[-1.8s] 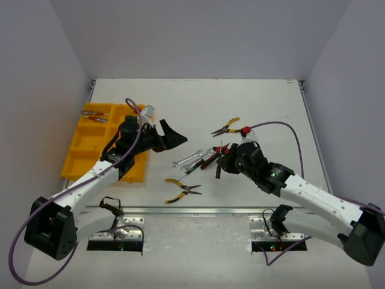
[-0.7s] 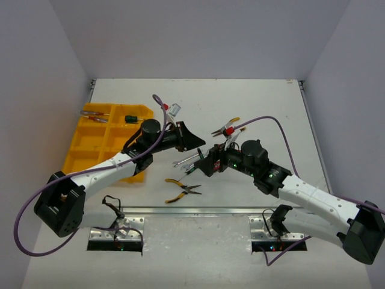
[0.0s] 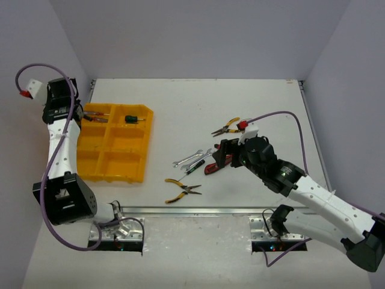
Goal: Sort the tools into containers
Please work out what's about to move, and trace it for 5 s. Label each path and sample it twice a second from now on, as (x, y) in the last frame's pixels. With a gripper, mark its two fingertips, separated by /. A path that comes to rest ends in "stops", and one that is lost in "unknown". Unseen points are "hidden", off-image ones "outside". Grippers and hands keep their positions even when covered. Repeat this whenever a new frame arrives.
black and green precision screwdriver: (84, 116) (90, 132) (91, 137) (91, 135) hidden hidden hidden hidden hidden (91, 135) (91, 135)
black and green precision screwdriver: (192, 169) (192, 169) (192, 169) (192, 169) (192, 169) (193, 169) (195, 169) (197, 167) (192, 159) (185, 162) (180, 148)
robot's left gripper: (69, 108)/(69, 108) (78, 132)/(78, 132) (79, 135)/(92, 119) (76, 118)/(93, 101) (90, 131)/(110, 119) (100, 140)/(120, 130) (101, 139)/(121, 130) (116, 136)/(135, 129) (168, 138)/(176, 140) (184, 141)/(185, 142) (173, 126)/(175, 126)
robot's right gripper: (214, 154)/(234, 149) (216, 156)/(236, 151) (211, 160)/(230, 156) (200, 160)/(220, 161) (195, 155)/(207, 160) (195, 162)/(201, 165) (197, 168)/(198, 169) (202, 161)/(202, 161) (186, 156)/(186, 156) (180, 156)/(181, 156) (182, 153)/(196, 142)

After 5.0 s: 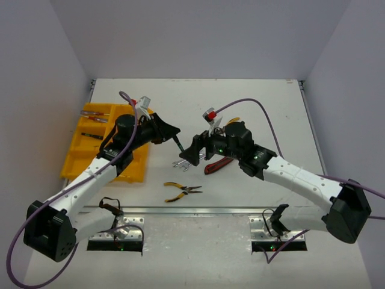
black and green precision screwdriver: (180, 148) hidden hidden hidden (90, 139) hidden hidden (90, 139) stops
red and black utility knife: (219, 164) (219, 164) (219, 164) (219, 164) (219, 164) (219, 164) (219, 164) (216, 162) (201, 158) (186, 152) (158, 141)
robot's left gripper: (177, 129)/(178, 129) (65, 118)/(66, 116) (71, 128)/(72, 126) (77, 134)/(89, 118) (90, 118)/(108, 104) (104, 142)/(125, 133) (110, 141)/(131, 135) (115, 142)/(136, 136) (168, 146)/(179, 145) (188, 144)/(191, 144) (135, 124)/(137, 123)
robot's right gripper: (181, 154)/(194, 143) (204, 149)/(221, 142) (207, 155)/(224, 148) (204, 159)/(221, 153) (204, 147)/(225, 146) (208, 143)/(218, 148) (216, 159)/(226, 167) (219, 166)/(223, 168) (195, 155)/(199, 154) (185, 158)/(188, 154) (197, 144)/(217, 140)

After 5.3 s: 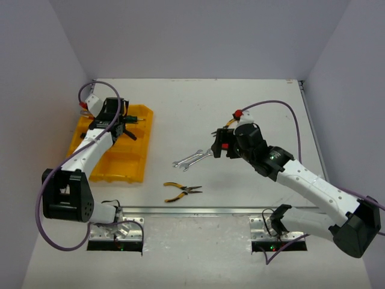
red and black utility knife: (125, 131) (126, 143) (128, 142) (128, 142) (128, 142) hidden (128, 142) stops
red utility knife: (231, 148) (231, 148) (231, 148) (233, 148) (227, 144) (204, 137) (200, 142) (190, 137) (132, 126) (127, 135) (126, 138)
robot's left gripper: (114, 124)/(115, 123) (110, 134)/(125, 120) (109, 120)/(128, 109) (118, 133)/(138, 127) (140, 133)/(157, 128) (182, 130)/(192, 129) (196, 129)/(200, 129) (184, 118)/(186, 118) (119, 119)/(121, 118) (113, 130)/(123, 121) (110, 119)/(129, 107)
robot's right gripper: (213, 147)/(234, 145) (224, 147)/(244, 147) (220, 151)/(232, 138) (227, 145)/(229, 143) (223, 136)/(226, 133) (194, 143)/(198, 140) (194, 139)/(198, 136) (192, 140)/(210, 130) (215, 137)/(236, 132) (213, 142)/(234, 139) (193, 150)/(212, 145)

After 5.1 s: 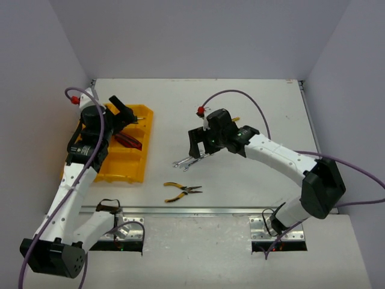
yellow-handled pliers: (182, 191) (182, 191) (183, 191) (182, 187) (175, 178) (165, 160) (168, 146) (170, 142) (163, 141) (131, 129) (94, 137)
robot's left gripper: (110, 122)/(130, 111) (103, 138)/(124, 131) (101, 138)/(123, 130) (93, 140)/(114, 130) (91, 141)/(112, 130) (96, 140)/(117, 130) (140, 144)/(154, 143) (159, 143)/(165, 149) (164, 140)/(165, 141) (129, 125)/(130, 124) (67, 142)/(68, 140)
robot's right gripper: (190, 154)/(208, 147) (177, 187)/(181, 177) (172, 183)/(172, 183) (176, 180)/(176, 180) (170, 166)/(170, 166) (160, 139)/(160, 139) (175, 126)/(175, 126) (174, 125)/(174, 125) (171, 131)/(171, 131) (200, 127)/(220, 124) (220, 130)/(241, 128)

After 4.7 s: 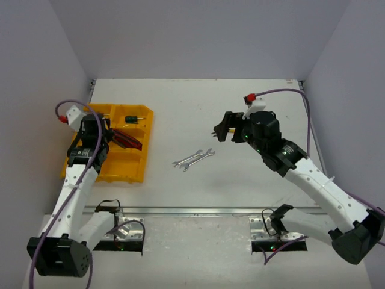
yellow-handled pliers: (106, 134) (85, 140) (76, 149) (75, 159) (77, 165) (79, 167) stops
yellow-handled pliers: (229, 128) (229, 128) (229, 128) (229, 128) (229, 128) (229, 128) (228, 129) (227, 136) (206, 143) (185, 144) (180, 142)
larger silver wrench: (197, 160) (197, 160) (197, 160) (197, 160) (197, 160) (197, 160) (197, 160) (197, 160) (180, 170) (159, 181) (159, 181)
robot's left gripper: (102, 133)/(103, 132) (62, 144)/(63, 143) (65, 145)/(66, 144) (68, 154)/(71, 150) (66, 156)/(81, 138) (103, 137)/(121, 126) (119, 143)/(137, 137) (121, 142)/(139, 137) (156, 142)/(169, 141) (167, 139)/(178, 138) (177, 135)/(180, 136)
robot's right gripper: (216, 127)/(236, 126) (220, 131)/(240, 129) (219, 133)/(239, 130) (216, 134)/(235, 131) (213, 133)/(233, 131) (235, 133)/(250, 141) (234, 122)/(242, 130) (239, 133)/(240, 134) (211, 137)/(212, 138) (192, 135)/(193, 135) (188, 133)/(188, 133)

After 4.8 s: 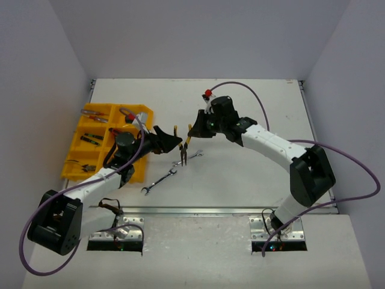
yellow-handled pliers: (183, 144) (177, 139) (158, 140) (121, 148) (84, 157) (78, 162) (79, 165) hidden hidden hidden hidden
robot's left gripper: (173, 138)/(181, 139) (180, 134)/(181, 135) (123, 114)/(125, 113) (60, 151)/(60, 150) (61, 155)/(62, 154) (57, 164)/(71, 147) (85, 137)/(101, 122) (115, 139)/(133, 134) (118, 138)/(136, 135) stops
robot's right gripper: (189, 134)/(190, 134) (185, 134)/(186, 134) (208, 120)/(224, 123) (214, 125)/(230, 127) (216, 126)/(232, 126) (213, 126)/(228, 127) (190, 155)/(201, 140) (190, 163)/(189, 148) (188, 159)/(187, 155) (188, 156)/(188, 156) (192, 157)/(192, 157)

